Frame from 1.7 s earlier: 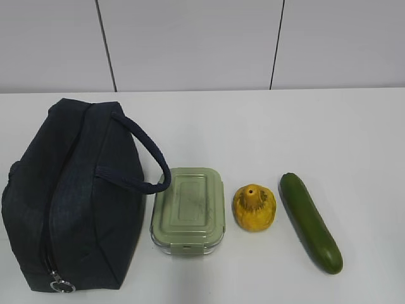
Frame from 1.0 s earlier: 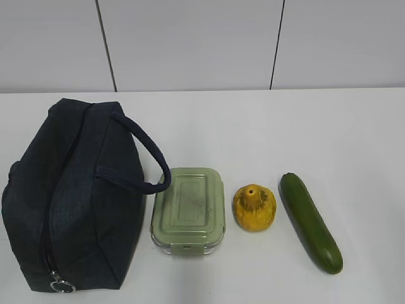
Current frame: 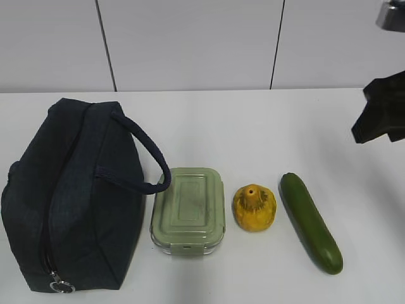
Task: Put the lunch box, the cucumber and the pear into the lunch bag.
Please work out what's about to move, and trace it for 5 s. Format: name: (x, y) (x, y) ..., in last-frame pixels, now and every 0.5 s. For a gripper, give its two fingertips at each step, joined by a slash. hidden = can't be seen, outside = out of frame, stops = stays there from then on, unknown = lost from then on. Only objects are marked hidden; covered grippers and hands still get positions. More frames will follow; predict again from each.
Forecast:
green cucumber: (311, 223) (311, 223) (313, 224) (315, 225) (318, 223) (319, 206) (316, 169) (309, 130) (280, 99) (194, 97) (92, 106)
robot's left gripper: outside outside outside outside outside outside outside outside outside/(9, 182) (18, 195)/(21, 194) (26, 186)/(27, 186)
robot's right gripper: (355, 137)/(384, 136) (310, 184)/(337, 181) (292, 206)/(321, 202) (288, 211)/(316, 206) (293, 213)/(313, 209) (294, 199)/(314, 195) (287, 158)/(307, 154) (290, 119)/(310, 115) (261, 77)/(282, 80) (173, 77)/(195, 84) (60, 53)/(83, 75)

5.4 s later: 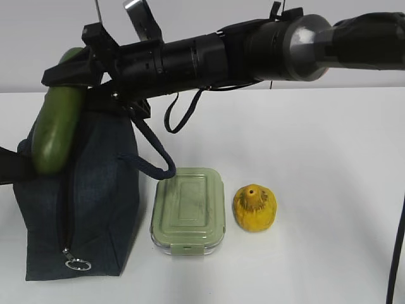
dark blue lunch bag: (78, 188) (76, 190) (74, 193) (71, 193) (73, 190) (83, 189) (100, 193) (101, 195) (97, 196) stops
green cucumber: (60, 112) (74, 135) (88, 158) (89, 160) hidden hidden hidden hidden hidden hidden hidden
robot's left gripper: (34, 170)/(34, 170) (34, 172)/(34, 172) (40, 190)/(40, 190) (41, 191)/(41, 191) (44, 186)/(44, 186) (69, 171)/(69, 171) (90, 173)/(90, 173) (89, 175)/(89, 175) stops
robot's right gripper: (55, 76)/(73, 96) (82, 128)/(102, 136) (79, 134)/(108, 141) (98, 107)/(127, 107) (188, 105)/(210, 96) (225, 98)/(244, 87) (237, 100)/(255, 88) (251, 153)/(268, 142) (249, 177)/(269, 162) (246, 185)/(267, 170) (246, 199)/(266, 184)

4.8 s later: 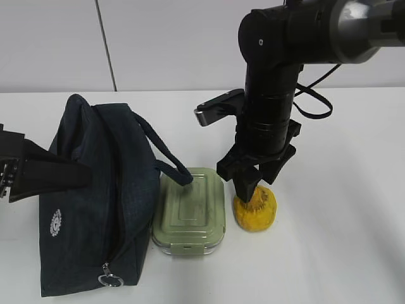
yellow pear: (254, 208) (256, 207) (252, 203) (181, 149) (128, 126) (132, 155) (130, 172) (127, 187) (124, 201) stops
robot's right gripper: (245, 196)/(266, 181) (248, 200)/(263, 189) (250, 189)/(259, 182) (214, 123)/(224, 119) (138, 105)/(149, 104) (145, 138)/(155, 137) (127, 124)/(149, 123) (182, 88)/(202, 82) (230, 112)/(251, 104) (244, 196)/(268, 190) (232, 192)/(249, 194)

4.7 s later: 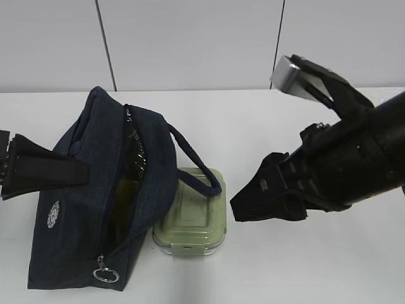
robot's left gripper: (84, 174)/(84, 174) (84, 174)/(84, 174) (84, 174)/(84, 174) (84, 173)/(84, 173) (86, 166)/(86, 166) stops
robot's right gripper: (237, 208)/(261, 204) (238, 187)/(250, 191) (228, 194)/(236, 199) (250, 192)/(258, 200) (248, 193)/(260, 203) (231, 200)/(249, 209) (213, 199)/(232, 209) (207, 195)/(225, 207) (204, 199)/(222, 212) (202, 203)/(213, 213) (208, 204)/(217, 213)

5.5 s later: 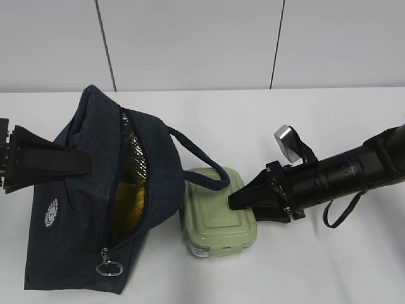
dark blue lunch bag: (99, 193) (102, 195) (104, 203) (111, 207) (132, 203) (162, 194) (164, 197) (157, 200) stops
green-lidded lunch box: (216, 212) (228, 211) (249, 195) (257, 183) (258, 175) (260, 171) (267, 166) (273, 151) (266, 124) (254, 108) (239, 128)
yellow pear: (126, 205) (128, 207) (130, 216) (139, 221) (161, 221) (190, 215) (184, 216) (173, 217) stops
robot's left gripper: (86, 164)/(86, 164) (87, 168)/(87, 168) (87, 179)/(87, 179) (95, 186)/(95, 186) (123, 180)/(123, 180) (163, 155)/(163, 155) (158, 177)/(158, 177) (152, 180)/(152, 180) stops
robot's right gripper: (235, 203)/(243, 212) (245, 201)/(253, 208) (270, 187)/(278, 196) (274, 178)/(281, 188) (273, 161)/(281, 170) (274, 163)/(282, 171) (280, 161)/(288, 170) (288, 154)/(296, 163) (295, 112)/(302, 123) (261, 98)/(270, 110) (246, 81)/(255, 95)

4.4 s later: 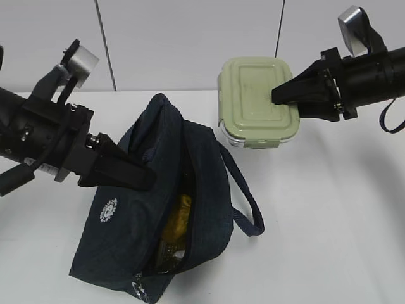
green-lidded lunch box: (258, 103) (243, 122) (227, 142) (214, 159) (210, 166) (206, 174) (195, 177) (176, 202) (170, 212) stops
yellow pear: (173, 217) (173, 219) (174, 221) (175, 223) (177, 223) (178, 223) (179, 223) (188, 212) (189, 205) stops
robot's left gripper: (152, 181)/(152, 181) (152, 180)/(152, 180) (152, 179)/(152, 179) (152, 178)/(152, 178) (156, 173)/(156, 173) (159, 174)/(159, 174) stops
robot's right gripper: (275, 97)/(283, 108) (245, 92)/(254, 105) (243, 87)/(254, 101) (239, 151)/(252, 160) (246, 161)/(260, 170) (242, 171)/(259, 177) (209, 162)/(225, 171) (178, 167)/(200, 176) (187, 148)/(214, 152) (226, 167)/(255, 164) (217, 185)/(240, 183)

